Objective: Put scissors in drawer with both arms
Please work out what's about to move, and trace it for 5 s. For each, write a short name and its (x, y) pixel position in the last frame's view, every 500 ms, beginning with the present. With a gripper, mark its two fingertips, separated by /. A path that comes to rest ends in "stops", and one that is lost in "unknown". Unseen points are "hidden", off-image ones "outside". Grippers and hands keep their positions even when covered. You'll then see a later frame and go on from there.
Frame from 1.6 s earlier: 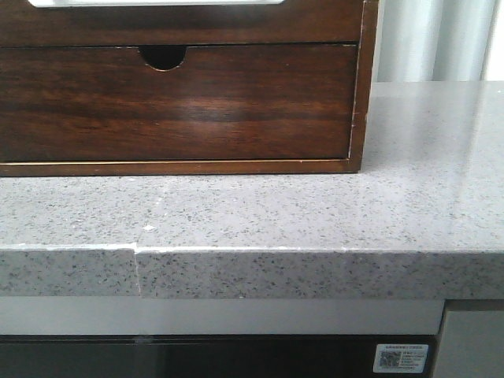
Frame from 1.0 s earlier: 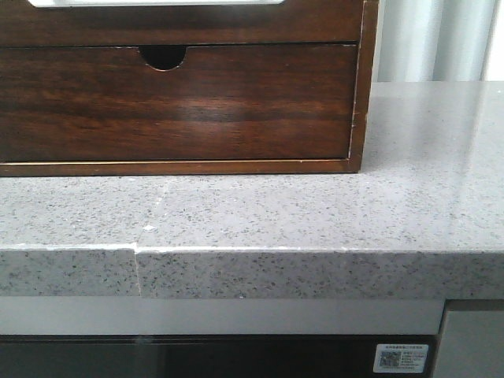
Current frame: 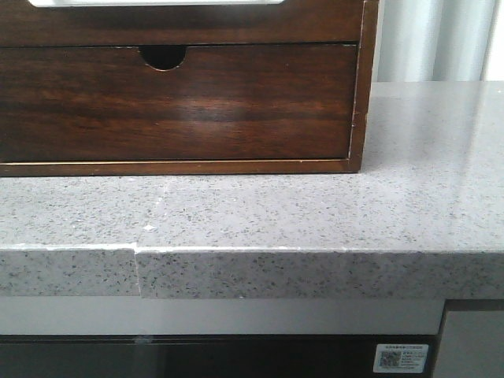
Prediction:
dark wooden drawer with white handle: (178, 22) (178, 22) (178, 22) (178, 22) (178, 22) (178, 22) (178, 22) (178, 22) (179, 21) (183, 22) (204, 31)
left gripper: outside outside outside outside outside outside outside (76, 17)/(69, 0) (78, 7)/(72, 0) outside outside

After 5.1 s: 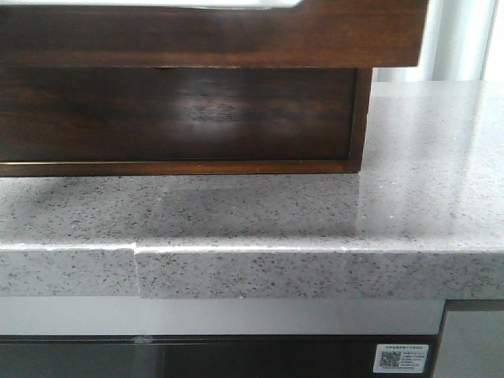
dark wooden drawer with white handle: (209, 33) (212, 37) (215, 42) stops

